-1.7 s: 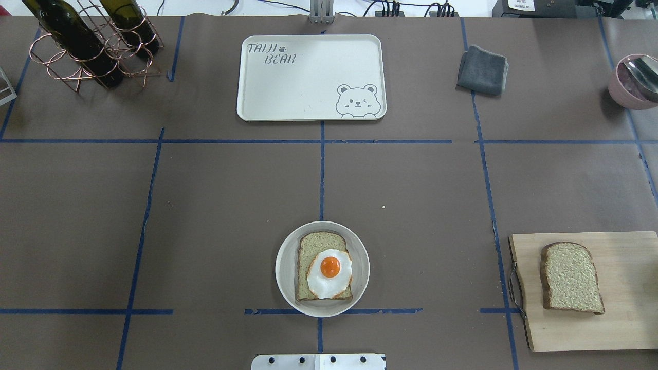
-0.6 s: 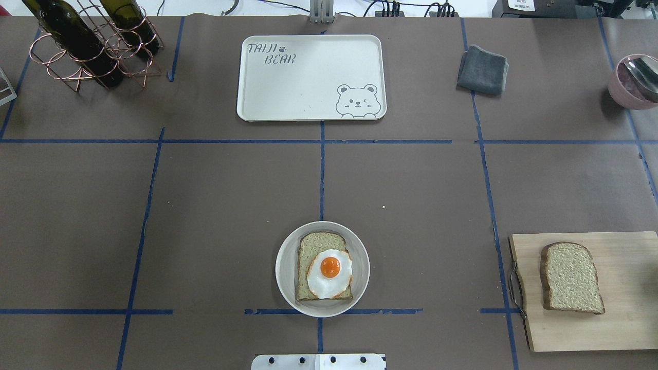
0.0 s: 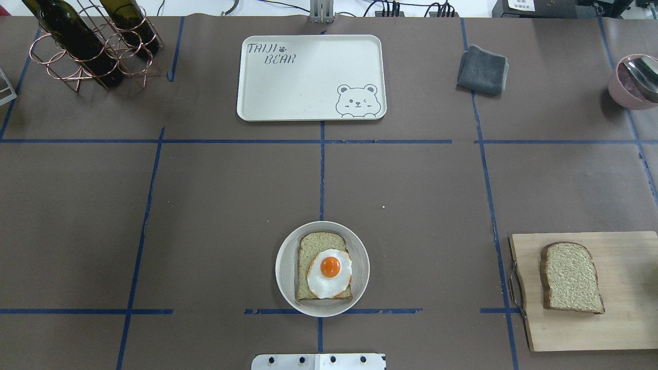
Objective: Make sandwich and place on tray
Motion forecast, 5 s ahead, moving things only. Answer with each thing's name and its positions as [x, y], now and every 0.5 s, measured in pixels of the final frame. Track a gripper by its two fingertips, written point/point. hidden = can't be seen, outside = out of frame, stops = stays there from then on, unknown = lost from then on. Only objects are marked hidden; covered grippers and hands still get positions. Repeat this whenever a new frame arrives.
plain bread slice: [572, 279] [572, 279] [572, 279] [572, 279] [572, 279] [572, 279] [572, 279] [572, 279] [554, 276] [516, 268] [433, 236]
robot's right gripper: outside outside [627, 203]/outside [592, 245]/[626, 246] [583, 250]/[616, 254] [576, 266]/[597, 268] [585, 271]/[600, 273] [585, 271]/[592, 272] [582, 272]/[584, 273] [540, 261]/[541, 261] [452, 230]/[454, 230]

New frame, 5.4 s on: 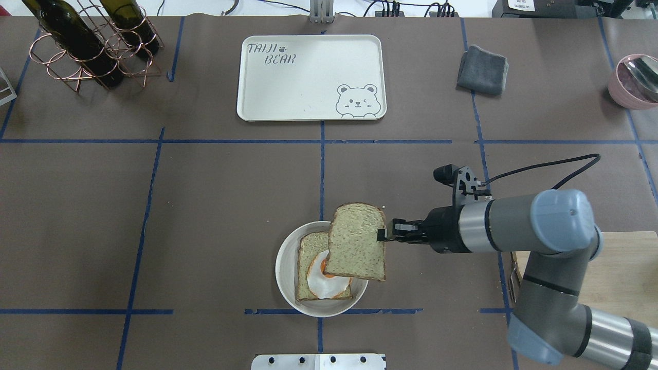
plain bread slice: [357, 243] [320, 258] [320, 264] stops
robot's left gripper: outside outside outside outside outside outside outside [12, 127]/[46, 139] [108, 175]/[142, 178] [188, 214]/[223, 211] [229, 234]/[263, 230]
robot's right gripper: [379, 236]/[381, 236] [342, 252]/[343, 252] [342, 259]/[343, 259] [341, 259]/[344, 260] [351, 230]/[382, 235] [425, 179]/[460, 180] [539, 162]/[574, 157] [636, 173]/outside outside outside outside

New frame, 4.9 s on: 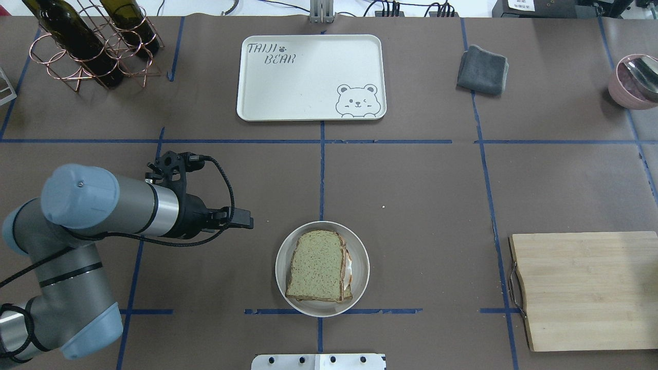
plain bread slice: [316, 267] [316, 267] [316, 267] [316, 267] [316, 267] [320, 266] [314, 227] [312, 156] [312, 103] [311, 70] [307, 68]
round white plate: [322, 268] [322, 268] [322, 268] [322, 268] [322, 268] [326, 268] [322, 231] [320, 162] [321, 110] [321, 78] [316, 75]
bread slice with egg: [324, 267] [324, 267] [324, 267] [324, 267] [324, 267] [328, 267] [323, 230] [321, 161] [321, 110] [320, 78] [316, 75]
fried egg: [329, 273] [329, 273] [329, 273] [329, 273] [329, 273] [333, 273] [329, 234] [327, 163] [326, 110] [325, 79] [321, 75]
robot's left gripper: [218, 228]/[254, 224] [247, 248]/[279, 245] [258, 257]/[289, 255] [273, 262]/[285, 262] [278, 266]/[285, 266] [284, 266]/[285, 266] [278, 239]/[280, 239] [277, 165]/[278, 164] [283, 98]/[284, 97] [277, 76]/[278, 76] [274, 73]/[277, 72]

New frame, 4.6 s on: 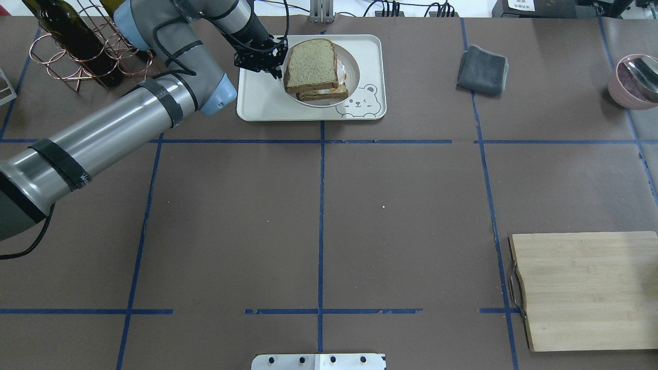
robot's left gripper: [276, 75]/[277, 75] [274, 73]/[279, 72] [271, 73]/[295, 67] [258, 73]/[292, 66] [159, 103]/[196, 106] outside/[7, 127] outside outside outside stops

